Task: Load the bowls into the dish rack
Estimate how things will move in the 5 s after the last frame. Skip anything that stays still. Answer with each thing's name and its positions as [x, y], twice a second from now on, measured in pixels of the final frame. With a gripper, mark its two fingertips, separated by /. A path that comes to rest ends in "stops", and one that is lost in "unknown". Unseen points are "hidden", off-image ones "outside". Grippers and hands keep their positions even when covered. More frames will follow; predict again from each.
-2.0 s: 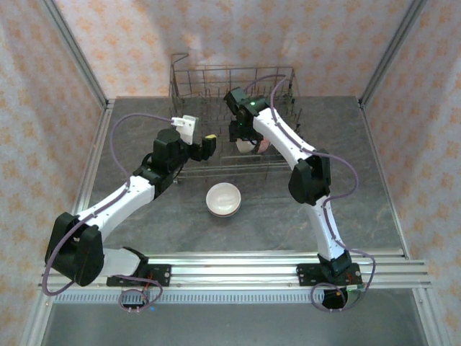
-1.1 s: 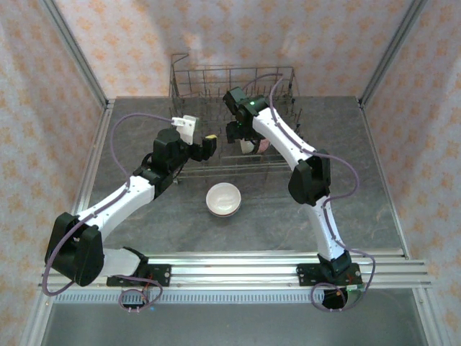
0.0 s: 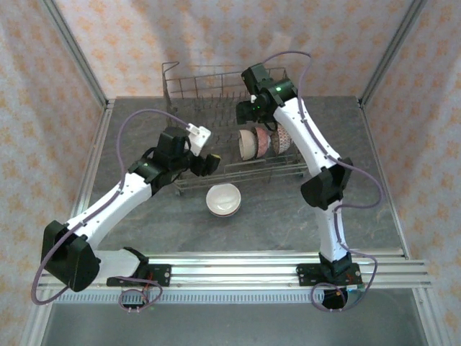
robot's left gripper: [201, 146]/[218, 158] [197, 135]/[217, 146] [200, 145]/[209, 151] [199, 191]/[199, 191] [197, 198]/[197, 198] [191, 186]/[192, 186] [192, 176]/[192, 176] [206, 180]/[213, 185] [234, 201]/[240, 208] [233, 208]/[239, 215] [236, 209]/[239, 212]
robot's right gripper: [244, 119]/[266, 117] [244, 127]/[266, 125] [248, 128]/[271, 125] [250, 133]/[273, 130] [251, 131]/[274, 129] [250, 130]/[273, 128] [250, 136]/[273, 134] [257, 127]/[281, 126] [268, 134]/[293, 133] stops

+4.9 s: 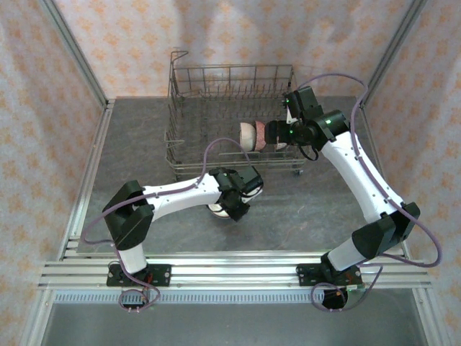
orange bowl with white inside: [225, 200] [225, 200] [224, 198] [225, 193] [226, 188] [226, 191] [228, 191] [238, 184] [245, 179] [248, 177] [249, 177]
robot's left gripper: [235, 209]/[239, 213] [236, 211]/[237, 212] [236, 208]/[236, 208] [236, 207]/[236, 207] [235, 197]/[235, 198] [235, 200]/[235, 200] [233, 195]/[233, 196] [241, 188]/[241, 189] [245, 185]/[245, 186] [248, 183]/[248, 183] [249, 182]/[250, 182]
robot's right gripper: [271, 135]/[296, 135] [271, 136]/[296, 135] [270, 136]/[295, 136] [269, 136]/[293, 136] [266, 140]/[290, 144] [264, 151]/[287, 156] [257, 171]/[276, 182] [244, 166]/[261, 178] [240, 168]/[259, 179] [239, 168]/[257, 178] [239, 168]/[254, 176]

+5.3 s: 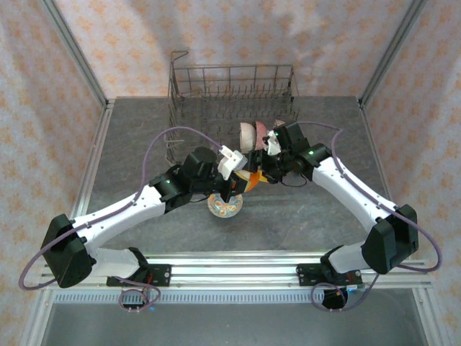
orange bowl with white inside: [249, 177] [250, 173] [245, 144] [242, 121] [237, 117] [232, 117] [229, 114] [225, 115] [222, 122] [222, 127] [223, 130]
robot's left gripper: [249, 182]/[249, 182] [246, 174]/[252, 180] [230, 155]/[244, 166] [201, 137]/[219, 141] [188, 133]/[206, 133] [180, 129]/[198, 128] [158, 117]/[173, 114] [158, 127]/[167, 124] [168, 125]/[173, 124] [177, 125]/[180, 124] [177, 125]/[180, 125]
robot's right gripper: [241, 169]/[253, 176] [242, 164]/[254, 170] [239, 142]/[253, 146] [236, 111]/[252, 112] [228, 113]/[245, 111] [225, 114]/[242, 111] [223, 110]/[240, 108] [214, 110]/[231, 108] [214, 118]/[230, 116] [218, 123]/[233, 120] [219, 125]/[234, 122]

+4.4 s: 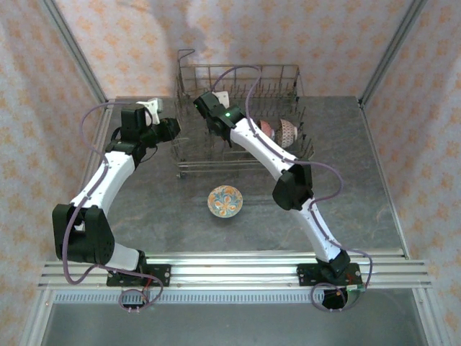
orange bowl with white inside: [222, 126] [223, 130] [224, 133] [225, 136] [228, 137] [230, 138] [232, 139] stops
robot's left gripper: [176, 125]/[180, 125] [177, 125]/[180, 124] [178, 126]/[181, 125] [178, 126]/[181, 125] [178, 125]/[181, 125] [178, 125]/[181, 125] [178, 125]/[181, 124] [178, 130]/[182, 129] [175, 131]/[188, 132] [165, 123]/[183, 127] [208, 168]/[215, 177]
robot's right gripper: [217, 122]/[233, 120] [218, 124]/[233, 121] [219, 131]/[233, 128] [219, 132]/[234, 132] [220, 132]/[235, 132] [223, 132]/[238, 131] [223, 133]/[241, 132] [221, 125]/[241, 123] [220, 111]/[242, 109] [231, 110]/[255, 108] [247, 118]/[271, 117]

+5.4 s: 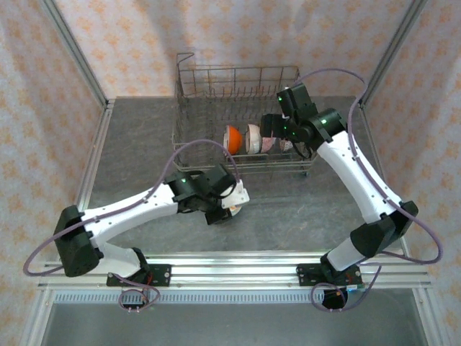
blue and orange floral bowl: [225, 202] hidden hidden hidden hidden hidden hidden [251, 125] [254, 123] [259, 120] [259, 119]
robot's left gripper: [225, 206]/[228, 215] [223, 214]/[225, 228] [222, 215]/[223, 226] [225, 217]/[226, 221] [227, 217]/[227, 219] [232, 216]/[232, 217] [249, 189]/[249, 190] [259, 148]/[260, 149] [258, 130]/[259, 131] stops
robot's right gripper: [267, 127]/[293, 129] [268, 133]/[294, 135] [266, 133]/[292, 135] [265, 134]/[291, 135] [265, 134]/[290, 135] [271, 130]/[297, 132] [278, 123]/[304, 129] [269, 99]/[293, 109] [257, 102]/[278, 114] [248, 112]/[267, 123] [246, 115]/[262, 123]

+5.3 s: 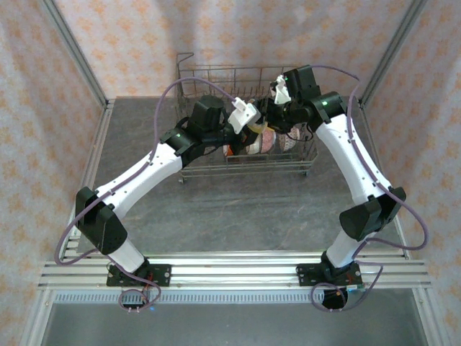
blue and orange floral bowl: [259, 119] [248, 113] [236, 107] [228, 112] [220, 120] [213, 127] [211, 132] [211, 137] stops
robot's left gripper: [258, 131]/[259, 132] [251, 123]/[259, 133] [216, 115]/[230, 123] [169, 110]/[183, 109] [152, 127]/[164, 123] [153, 134]/[165, 131] [154, 137]/[165, 133] [154, 138]/[165, 135] [154, 141]/[165, 137] stops
robot's right gripper: [247, 118]/[261, 124] [244, 113]/[259, 118] [234, 103]/[250, 106] [217, 113]/[233, 112] [207, 126]/[222, 122] [209, 127]/[225, 122] [206, 134]/[220, 128] [206, 137]/[221, 132] stops

